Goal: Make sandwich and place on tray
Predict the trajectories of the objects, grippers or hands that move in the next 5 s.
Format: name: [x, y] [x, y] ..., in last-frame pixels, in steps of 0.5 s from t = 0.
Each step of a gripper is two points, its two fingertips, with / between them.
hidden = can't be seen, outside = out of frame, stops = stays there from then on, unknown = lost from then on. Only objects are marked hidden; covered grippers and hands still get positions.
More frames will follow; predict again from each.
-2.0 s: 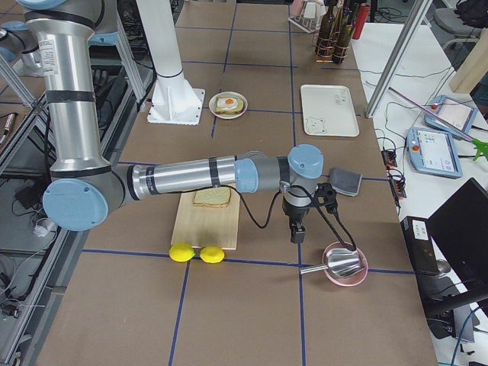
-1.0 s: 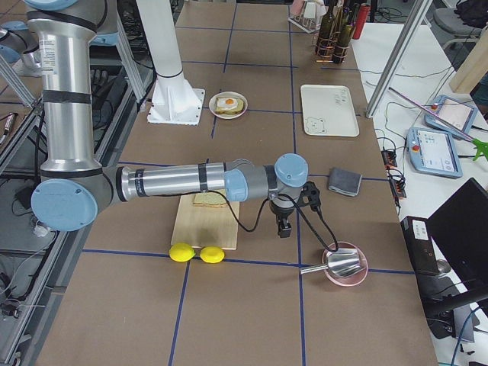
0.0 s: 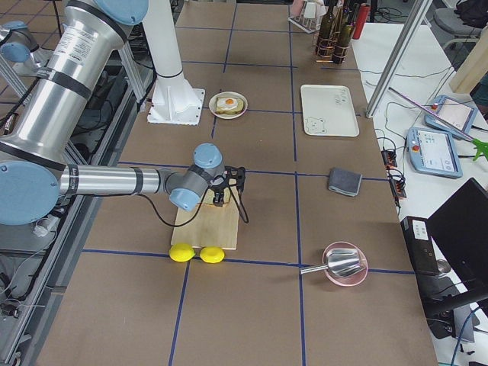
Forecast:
top bread slice: [212, 197] [212, 197] [212, 197] [212, 197] [212, 197] [212, 196] [212, 195] [215, 185] [222, 164] [226, 133] [228, 101]
robot's right gripper: [224, 185]/[221, 203] [216, 188]/[212, 201] [213, 194]/[209, 206] [211, 197]/[208, 207] [210, 199]/[208, 208] [209, 203]/[208, 205] [209, 201]/[209, 203] [210, 195]/[210, 197] [215, 176]/[215, 177] [231, 133]/[231, 134] [227, 106]/[226, 107]

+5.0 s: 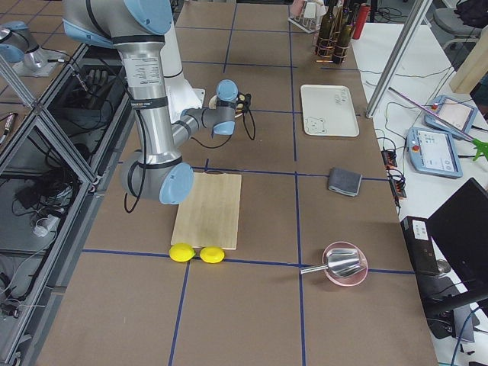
robot's left gripper: outside outside outside outside outside outside outside [276, 28]/[275, 31] [250, 63]/[251, 65] [236, 83]/[237, 86] [235, 89]/[236, 92]
robot's right gripper: [227, 106]/[227, 107] [221, 105]/[220, 106] [224, 104]/[223, 105] [227, 104]/[227, 105] [225, 104]/[225, 105] [226, 101]/[224, 106] [231, 95]/[227, 111] [255, 109]/[249, 127] [264, 132]/[259, 151] [265, 136]/[260, 155] [265, 136]/[260, 155]

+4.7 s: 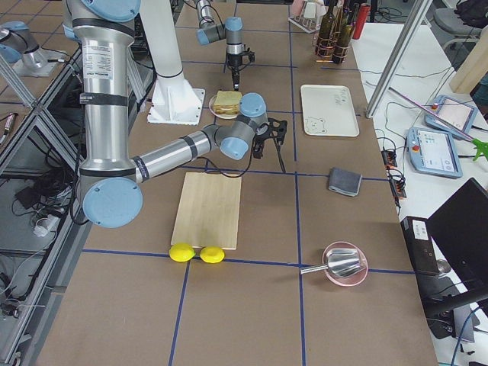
top bread slice: [228, 100] [228, 100] [228, 100] [228, 100] [228, 100] [228, 100] [228, 100] [228, 99] [242, 94] [265, 88] [290, 93]
round white plate: [228, 105] [228, 105] [228, 105] [228, 105] [228, 105] [228, 105] [228, 105] [228, 105] [242, 101] [266, 95] [291, 99]
bread slice with fried egg: [229, 104] [229, 104] [229, 104] [229, 104] [229, 104] [229, 104] [229, 104] [229, 104] [243, 101] [266, 94] [290, 98]
robot's left gripper: [235, 87]/[236, 90] [235, 89]/[236, 92] [231, 91]/[232, 93] [228, 92]/[228, 94] [227, 93]/[227, 95] [227, 94]/[227, 95] [226, 95]/[226, 96] [225, 94]/[225, 94] [228, 91]/[228, 92] [252, 87]/[252, 87] [281, 89]/[281, 89]

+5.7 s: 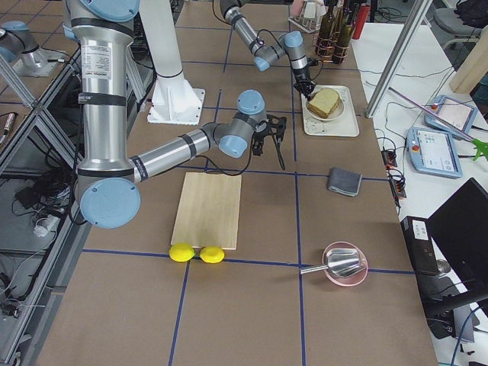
robot's left gripper: [307, 100]/[308, 100] [309, 102]/[309, 102] [308, 101]/[310, 101] [299, 91]/[303, 92] [282, 69]/[284, 70] [276, 42]/[276, 44] [281, 12]/[278, 17] outside outside stops
robot's right gripper: [265, 133]/[260, 152] [265, 132]/[260, 151] [265, 132]/[260, 151] [265, 132]/[260, 151] [269, 133]/[264, 153] [277, 153]/[274, 174] [278, 180]/[280, 202] [276, 190]/[277, 213] [275, 193]/[276, 216] [272, 195]/[274, 219] [267, 204]/[270, 228]

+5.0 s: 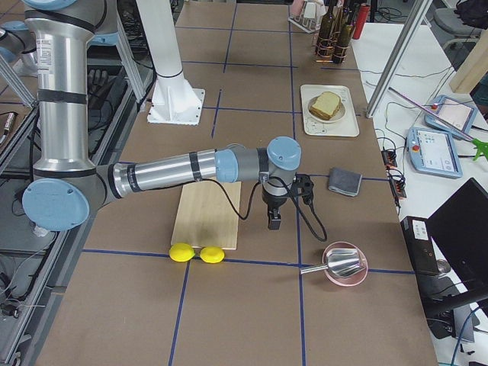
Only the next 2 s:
robot's right gripper: [268, 203]/[271, 227] [261, 212]/[263, 237] [260, 210]/[262, 235] [264, 207]/[266, 233] [267, 209]/[270, 234]

